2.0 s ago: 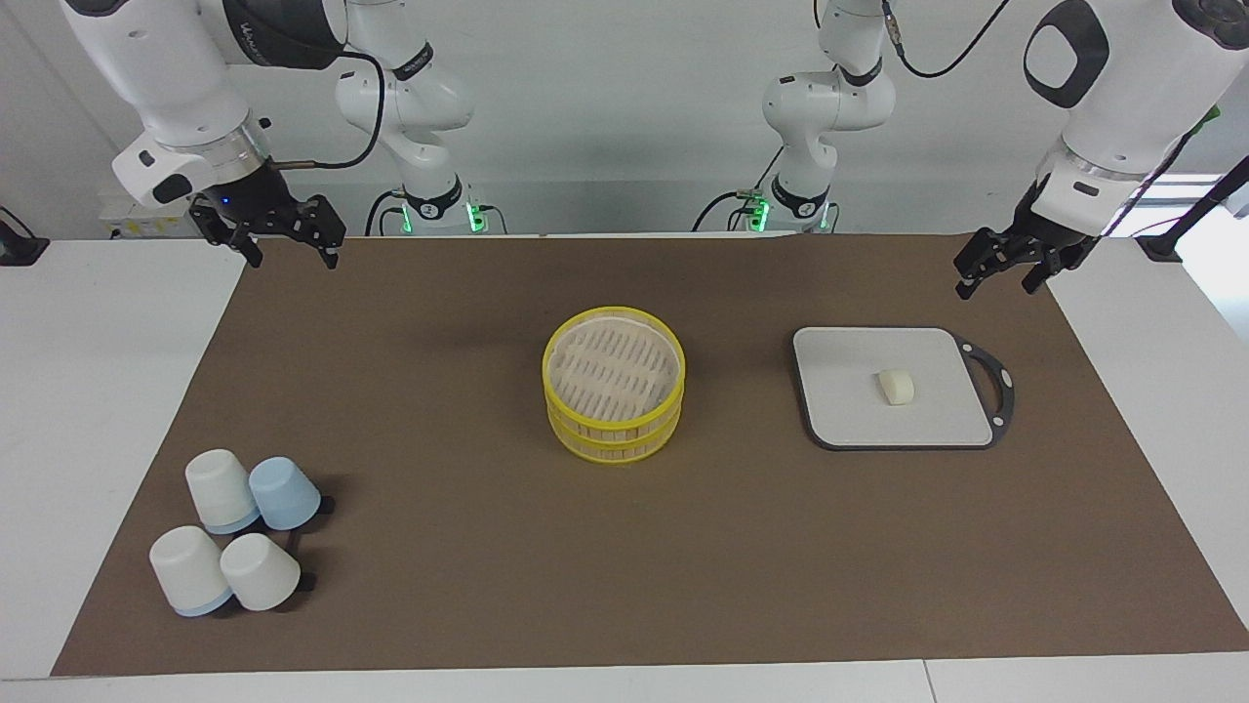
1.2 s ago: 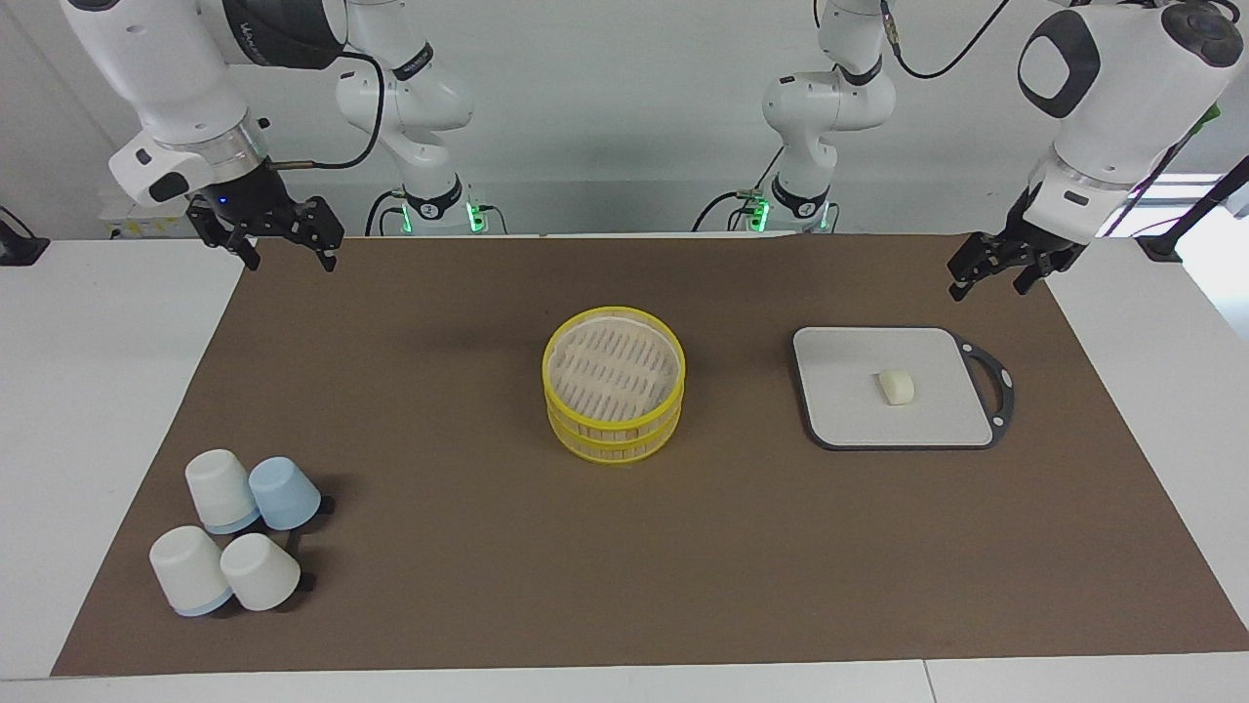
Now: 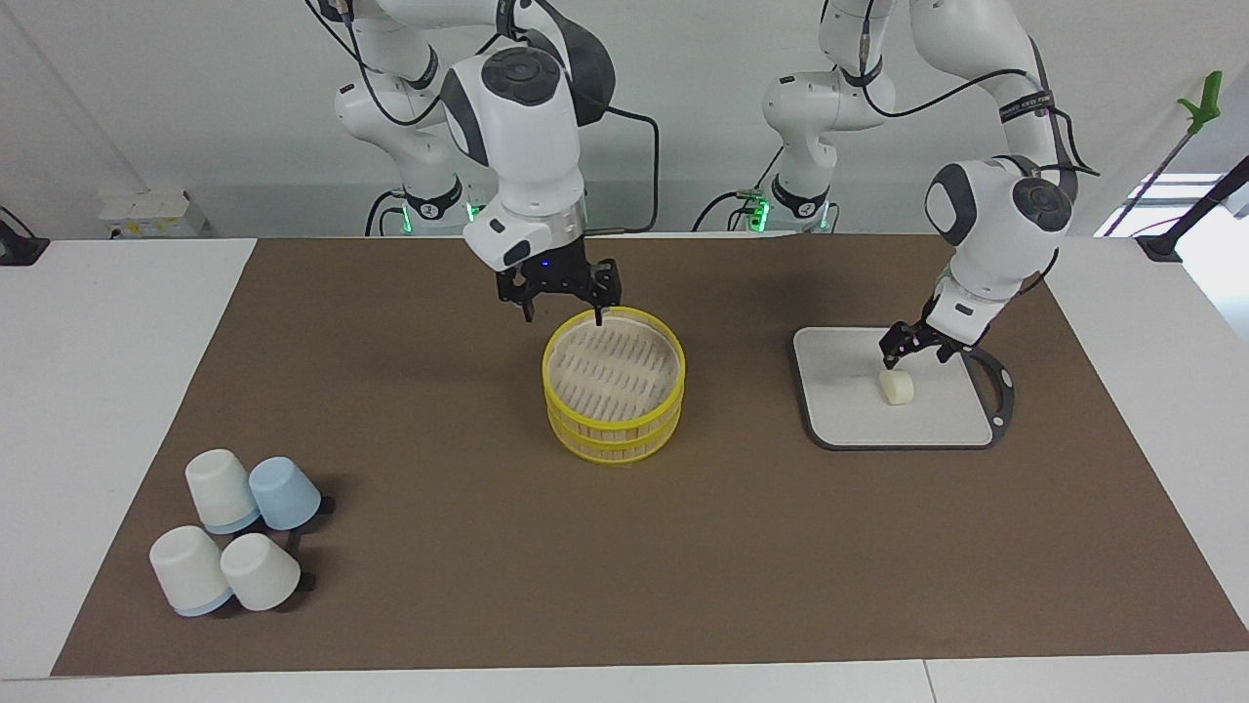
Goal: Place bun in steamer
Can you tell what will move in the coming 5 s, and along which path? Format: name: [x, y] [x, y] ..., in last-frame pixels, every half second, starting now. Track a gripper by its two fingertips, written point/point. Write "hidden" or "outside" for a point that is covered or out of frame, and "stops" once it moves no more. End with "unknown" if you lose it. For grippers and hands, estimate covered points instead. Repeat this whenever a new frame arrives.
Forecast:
yellow-rimmed bamboo steamer lid: [613, 373] [613, 373] [613, 373] [613, 373] [613, 373] [612, 373] [611, 371] [611, 364] [606, 344] [506, 354] [393, 379]
small white bun: [896, 387] [896, 387] [896, 387] [896, 387] [896, 387] [896, 387] [898, 389] [908, 390] [911, 389] [894, 390] [855, 392]
robot's left gripper: [890, 366]/[939, 360] [877, 374]/[925, 368] [873, 378]/[920, 372] [872, 381]/[917, 375] [875, 385]/[914, 380] [876, 387]/[916, 381] [882, 388]/[905, 385] [891, 390]/[909, 387] [895, 388]/[914, 385] [883, 389]/[902, 386] [840, 390]/[860, 385]
robot's right gripper: [533, 320]/[596, 323] [610, 347]/[669, 358] [648, 350]/[708, 351] [657, 362]/[714, 362] [645, 364]/[701, 366] [658, 367]/[687, 369] [675, 367]/[681, 367] [675, 361]/[681, 362] [674, 339]/[681, 339] [606, 325]/[613, 326] [464, 372]/[472, 372]

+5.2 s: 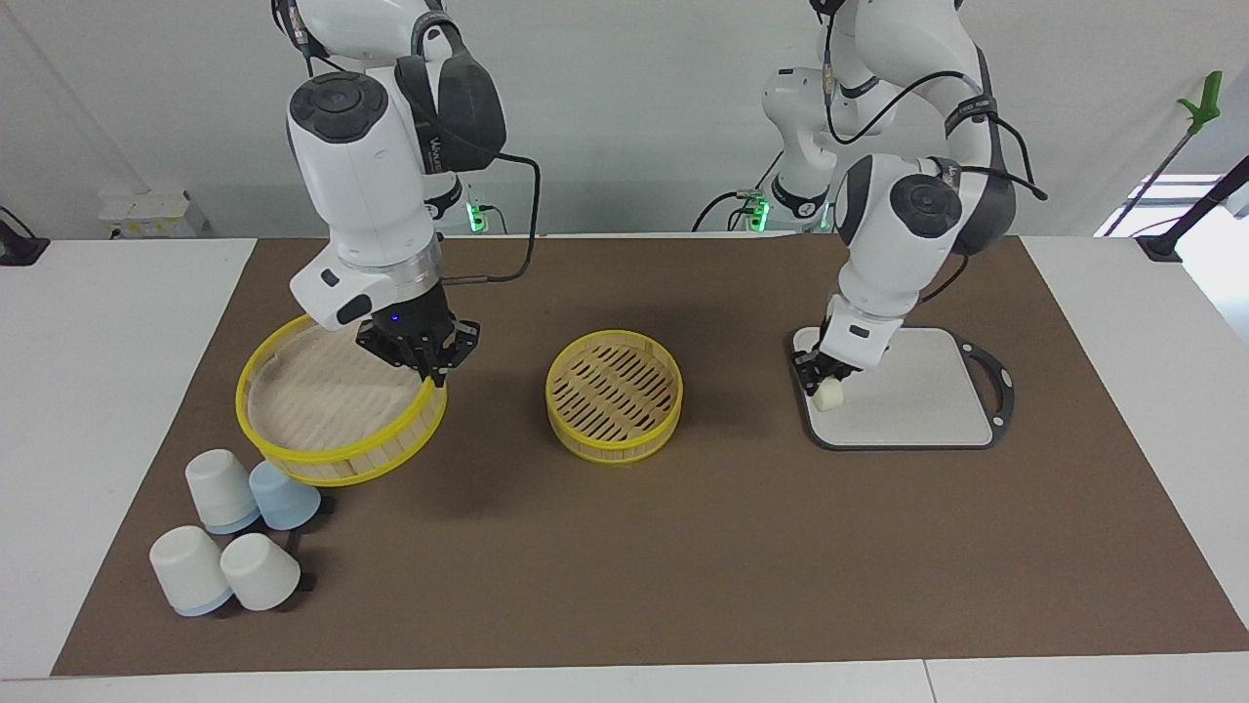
yellow-rimmed bamboo steamer lid: [341, 396] [346, 393] [345, 397] [346, 402] [350, 403] [358, 402] [357, 394] [400, 380] [477, 371] [550, 379] [582, 384]
small white bun: [827, 392] [730, 392] [650, 384] [619, 386] [624, 397] [624, 400] [623, 399] [623, 398] [623, 398] hidden hidden
robot's left gripper: [810, 392]/[830, 386] [711, 390]/[731, 383] [606, 385]/[627, 378] [603, 391]/[624, 384] [608, 402]/[631, 395] [603, 406]/[639, 393] [633, 401]/[681, 380] [784, 385]/[826, 354] [959, 359]/[1003, 332] [1004, 331]/[1052, 309] [990, 309]/[1045, 295]
robot's right gripper: [431, 382]/[439, 382] [436, 378]/[444, 378] [435, 382]/[443, 382] [435, 389]/[442, 389] [436, 388]/[444, 388] [440, 386]/[448, 386] [438, 380]/[446, 380] [461, 372]/[469, 372] [553, 363]/[560, 363] [627, 384]/[634, 385] [672, 384]/[679, 385]

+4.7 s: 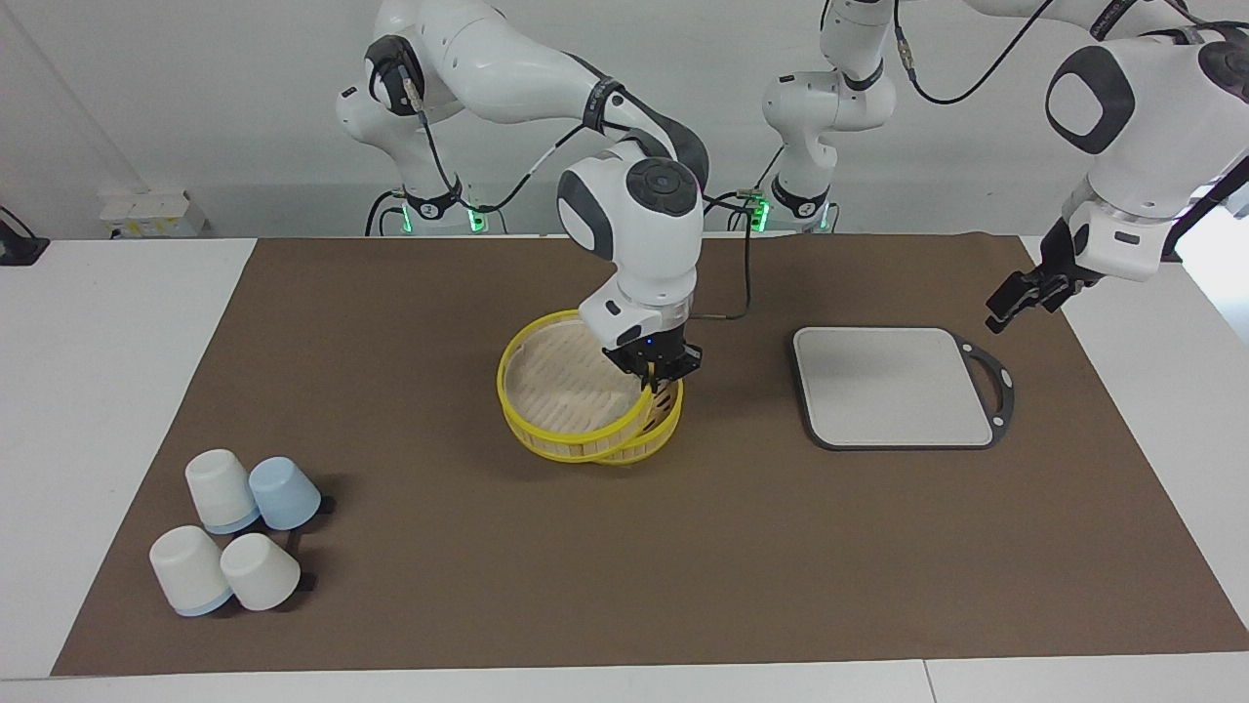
yellow-rimmed bamboo steamer lid: [574, 385] [587, 383] [600, 382] [612, 381] stops
robot's left gripper: [998, 327]/[1048, 308] [975, 309]/[1030, 296] [943, 311]/[1001, 302] [966, 314]/[1022, 304] [959, 315]/[1015, 305] [960, 312]/[1016, 302] [964, 297]/[1021, 287] stops
robot's right gripper: [645, 388]/[651, 390] [682, 378]/[688, 379] [685, 386]/[691, 387] [679, 392]/[685, 393] [684, 385]/[690, 386] [684, 383]/[690, 384] [678, 384]/[683, 385] [677, 381]/[683, 381] [675, 381]/[684, 383] [654, 374]/[701, 381] [581, 351]/[646, 354]

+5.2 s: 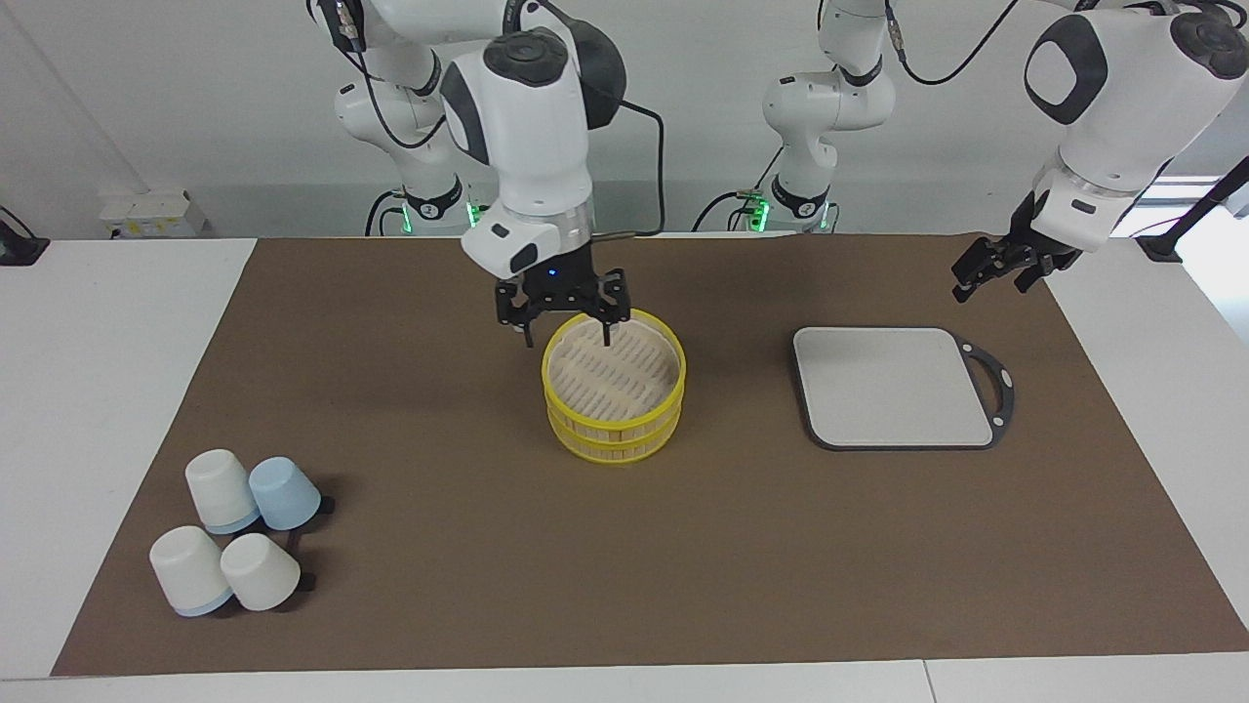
robot's right gripper: [535, 344]/[604, 343] [360, 311]/[436, 307] [293, 291]/[364, 294] [245, 292]/[316, 297] [244, 279]/[314, 284] [254, 266]/[324, 268] stops

